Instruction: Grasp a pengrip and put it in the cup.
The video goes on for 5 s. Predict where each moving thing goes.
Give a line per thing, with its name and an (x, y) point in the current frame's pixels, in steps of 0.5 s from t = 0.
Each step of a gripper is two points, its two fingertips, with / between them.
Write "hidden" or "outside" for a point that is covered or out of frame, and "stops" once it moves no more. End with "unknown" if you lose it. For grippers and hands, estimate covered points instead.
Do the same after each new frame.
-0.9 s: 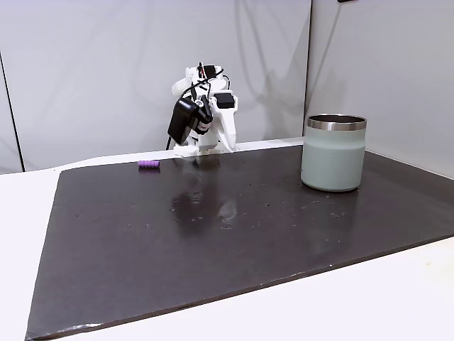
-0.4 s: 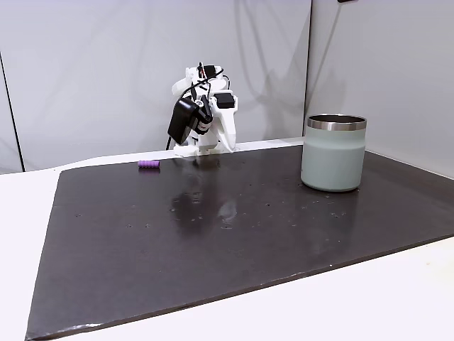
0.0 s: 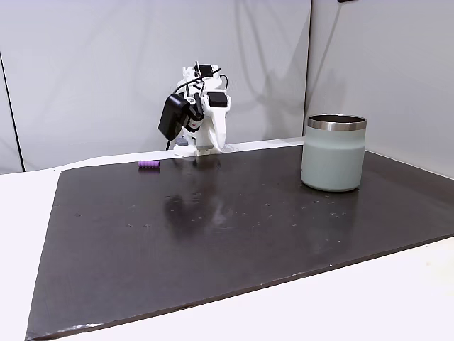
purple pen grip: (149, 164) (149, 164) (149, 164) (149, 164) (149, 164) (149, 164) (149, 164) (155, 155) (162, 143) (179, 131) (240, 116)
white robot gripper: (221, 151)/(219, 151) (204, 140)/(201, 139) (172, 140)/(170, 137) (160, 145)/(159, 141) (160, 148)/(158, 144) (155, 157)/(154, 151) (150, 168)/(149, 161) (154, 160)/(154, 154) (160, 147)/(161, 143) (178, 134)/(178, 131) (239, 118)/(236, 117)

